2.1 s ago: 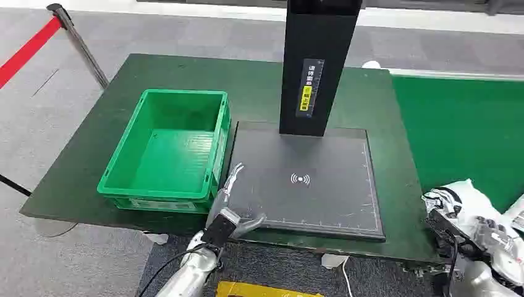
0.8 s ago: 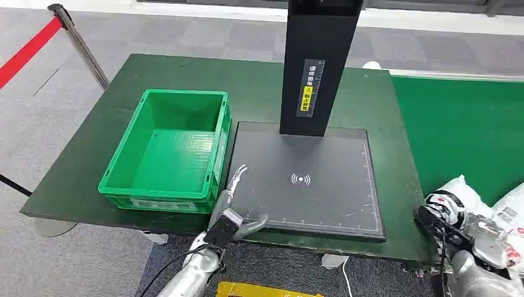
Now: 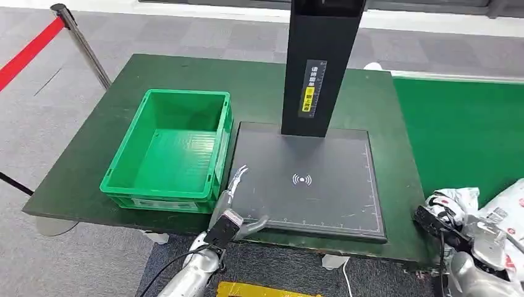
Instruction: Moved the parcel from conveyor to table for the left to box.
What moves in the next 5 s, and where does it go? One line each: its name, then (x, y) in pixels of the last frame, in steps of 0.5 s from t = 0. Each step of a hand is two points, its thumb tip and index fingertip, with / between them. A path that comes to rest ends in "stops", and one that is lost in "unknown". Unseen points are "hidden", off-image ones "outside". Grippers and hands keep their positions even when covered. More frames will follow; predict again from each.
small white printed mailer bag: (457, 222) (456, 226) (459, 216) (458, 203) (411, 188) (360, 171) (308, 154) (292, 157) (292, 168) stops
medium white printed mailer bag: (509, 226) (508, 224) (506, 224) (504, 224) (501, 224) (499, 224) (497, 225) (494, 226) (493, 226) stops
left robot hand: (268, 217)/(248, 168) (267, 219)/(247, 170) (266, 219)/(246, 169) (263, 214)/(243, 165) (267, 204)/(247, 156) (273, 198)/(254, 148) (280, 192)/(261, 139) (282, 192)/(264, 137) (283, 194)/(265, 138) (283, 194)/(270, 140) (280, 192)/(274, 140)
right robot hand: (442, 220)/(463, 217) (442, 221)/(463, 219) (448, 212)/(470, 208) (452, 201)/(475, 195) (406, 188)/(425, 177) (352, 171)/(370, 157) (299, 155)/(314, 137) (282, 158)/(294, 139) (283, 168)/(293, 149) (283, 169)/(294, 149) (280, 168)/(288, 147)

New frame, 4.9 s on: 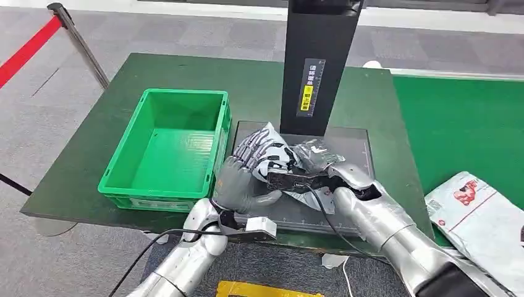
small white printed mailer bag: (290, 168) (290, 171) (291, 173) (291, 175) (291, 175) (291, 176) (291, 176) (294, 176) (288, 174) (278, 171) (278, 172)
left robot hand: (280, 193)/(274, 140) (280, 190)/(275, 137) (280, 188)/(276, 133) (278, 185)/(273, 132) (274, 183)/(267, 132) (269, 180)/(261, 133) (277, 200)/(277, 152) (283, 204)/(290, 163) (273, 199)/(277, 162) (262, 195)/(264, 158) (259, 190)/(258, 171)
right robot hand: (281, 168)/(290, 148) (278, 168)/(283, 145) (276, 168)/(275, 143) (292, 167)/(291, 141) (338, 163)/(340, 139) (383, 159)/(389, 138) (388, 167)/(396, 147) (383, 171)/(391, 152) (370, 175)/(378, 155) (363, 172)/(370, 153) (366, 173)/(375, 153)

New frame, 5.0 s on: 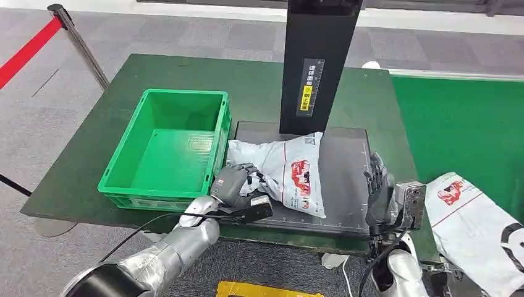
small white printed mailer bag: (278, 172) (282, 170) (290, 171) (260, 150) (226, 137) (192, 126) (187, 135) (190, 135) (189, 132) (193, 139) (195, 145)
medium white printed mailer bag: (482, 232) (481, 234) (480, 235) (479, 236) (477, 237) (477, 240) (477, 241) stops
large white printed mailer bag: hidden (522, 212) (522, 207) (520, 203) (518, 201) (517, 203) (517, 204) (516, 206) (515, 206) stops
left robot hand: (259, 190)/(258, 171) (264, 184)/(266, 173) (277, 175)/(282, 165) (248, 153)/(253, 139) (207, 144)/(212, 128) (172, 139)/(176, 123) (173, 149)/(174, 132) (180, 159)/(166, 115) (180, 126)/(163, 78) (176, 101)/(169, 51) (181, 113)/(186, 67)
right robot hand: (366, 173)/(375, 153) (366, 177)/(374, 158) (364, 180)/(371, 161) (362, 182)/(368, 162) (363, 190)/(369, 170) (369, 202)/(377, 182) (369, 204)/(377, 185) (368, 204)/(375, 185) (367, 205)/(373, 186) (365, 206)/(372, 188) (362, 208)/(368, 191)

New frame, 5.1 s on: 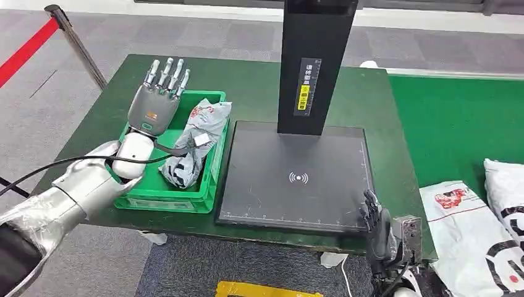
medium white printed mailer bag: (476, 244) (475, 245) (474, 247) (473, 248) (471, 250) (470, 251) (468, 252) (467, 252) (462, 254) (457, 254) (451, 254)
large white printed mailer bag: (512, 208) (510, 210) (509, 212) (508, 213) (507, 215) (506, 216) (505, 216) (505, 216) (503, 215) (499, 214) (495, 213)
left robot hand: (182, 115)/(188, 70) (251, 148)/(249, 93) (272, 160)/(255, 104) (301, 178)/(282, 126) (315, 205)/(302, 149) (314, 212)/(305, 155) (309, 212)/(299, 156) (307, 215)/(297, 159) (305, 216)/(294, 160) (304, 217)/(292, 161) (303, 219)/(291, 163)
right robot hand: (362, 208)/(368, 191) (360, 208)/(365, 190) (362, 200)/(368, 180) (385, 195)/(393, 174) (420, 199)/(452, 178) (437, 217)/(471, 194) (454, 233)/(488, 212) (454, 240)/(485, 223) (448, 246)/(473, 236) (444, 246)/(465, 241) (440, 244)/(460, 242)

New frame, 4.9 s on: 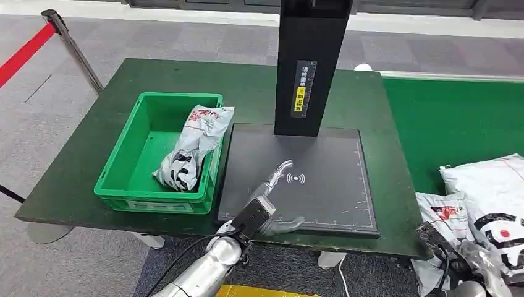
medium white printed mailer bag: (452, 254) (448, 254) (442, 249) (443, 242) (445, 236) (448, 234) (453, 235) stops
large white printed mailer bag: (495, 213) (492, 212) (485, 210) stops
left robot hand: (303, 219)/(292, 163) (301, 220)/(290, 164) (298, 222)/(286, 167) (298, 222)/(285, 167) (298, 222)/(285, 168) (298, 223)/(285, 168) (297, 224)/(284, 169) (296, 225)/(284, 170) (296, 227)/(285, 172) stops
right robot hand: (440, 244)/(460, 242) (438, 244)/(458, 242) (426, 238)/(452, 230) (425, 225)/(447, 211) (424, 213)/(442, 192) (429, 196)/(447, 173) (436, 188)/(471, 163) (434, 204)/(485, 176) (437, 222)/(482, 195) (438, 230)/(479, 206) (439, 231)/(475, 211)

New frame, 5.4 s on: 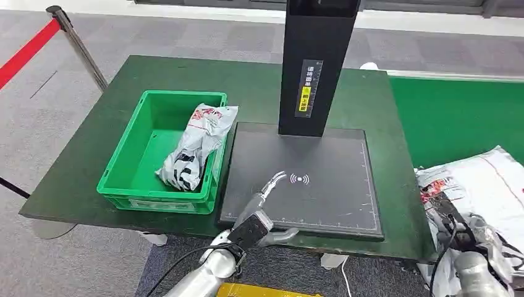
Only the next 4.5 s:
medium white printed mailer bag: (454, 234) (449, 229) (448, 228) (438, 212) (435, 195) (420, 190) (369, 194) (331, 195) (299, 173) (288, 163)
large white printed mailer bag: (487, 209) (482, 209) (480, 210) (479, 212) (479, 215) (477, 217) stops
left robot hand: (298, 231)/(286, 175) (297, 231)/(284, 175) (296, 231)/(285, 176) (296, 232)/(285, 177) (296, 232)/(284, 177) (294, 230)/(281, 175) (295, 223)/(282, 169) (297, 218)/(285, 163) (301, 211)/(288, 153) (305, 203)/(292, 146)
right robot hand: (439, 231)/(472, 216) (434, 231)/(462, 217) (430, 231)/(458, 220) (432, 215)/(457, 205) (443, 200)/(466, 189) (435, 198)/(458, 185) (388, 201)/(408, 187) (351, 198)/(370, 184) (318, 172)/(338, 163) (308, 159)/(329, 150)

